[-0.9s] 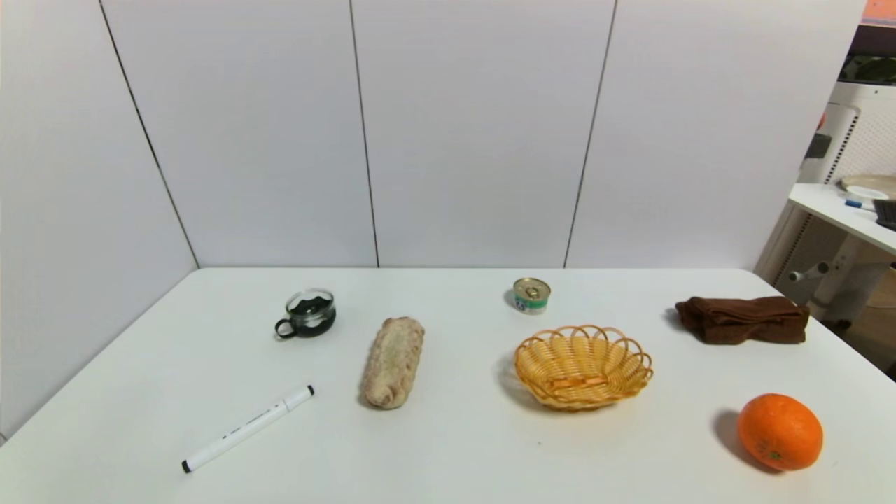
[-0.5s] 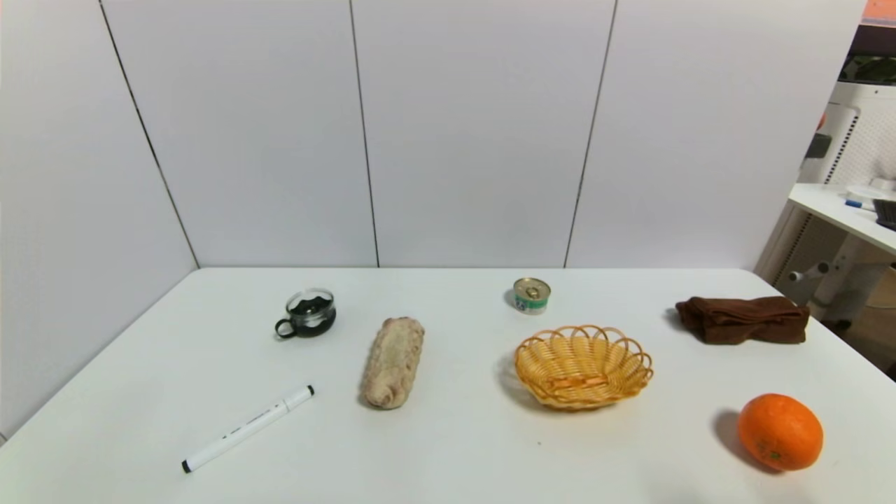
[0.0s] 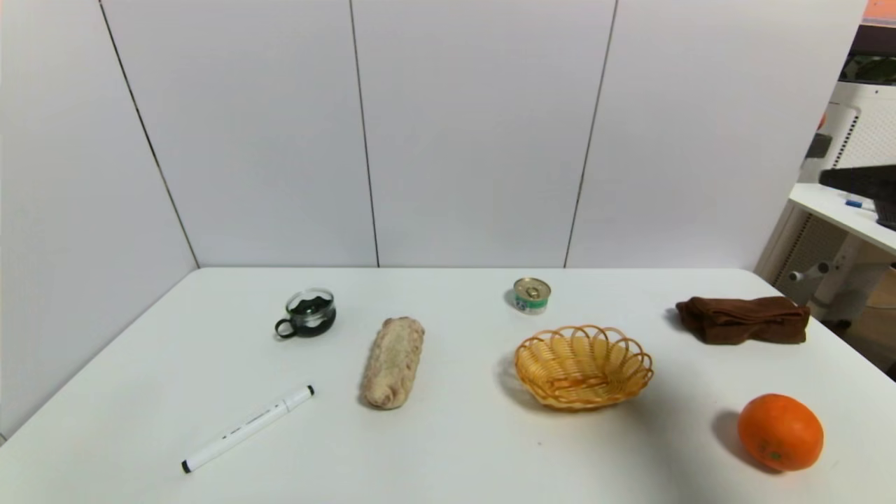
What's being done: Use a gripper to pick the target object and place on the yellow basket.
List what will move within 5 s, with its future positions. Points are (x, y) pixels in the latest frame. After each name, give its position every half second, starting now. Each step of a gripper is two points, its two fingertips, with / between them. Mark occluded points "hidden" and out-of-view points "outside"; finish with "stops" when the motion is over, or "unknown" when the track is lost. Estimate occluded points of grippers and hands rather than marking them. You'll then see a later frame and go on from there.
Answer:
brown cloth: (743, 319) (743, 319) (743, 319) (743, 319) (743, 317) (742, 309) (714, 290) (683, 298) (633, 329) (617, 354) (609, 352)
robot's right gripper: (821, 184)/outside (711, 200)/(787, 226) (715, 282)/(791, 312) (709, 296)/(781, 326) (719, 320)/(751, 333) (739, 306)/(745, 309) (714, 273)/(720, 275) (679, 283)/(686, 287) (627, 310)/(635, 314) (594, 319)/(627, 333) (592, 316)/(659, 346)

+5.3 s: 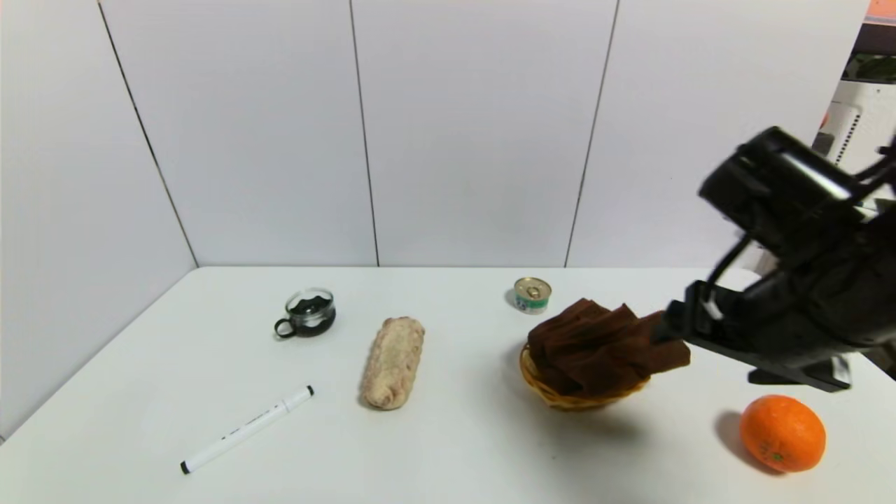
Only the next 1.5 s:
robot's right gripper: (660, 348)/(756, 380) (858, 502)/outside outside outside

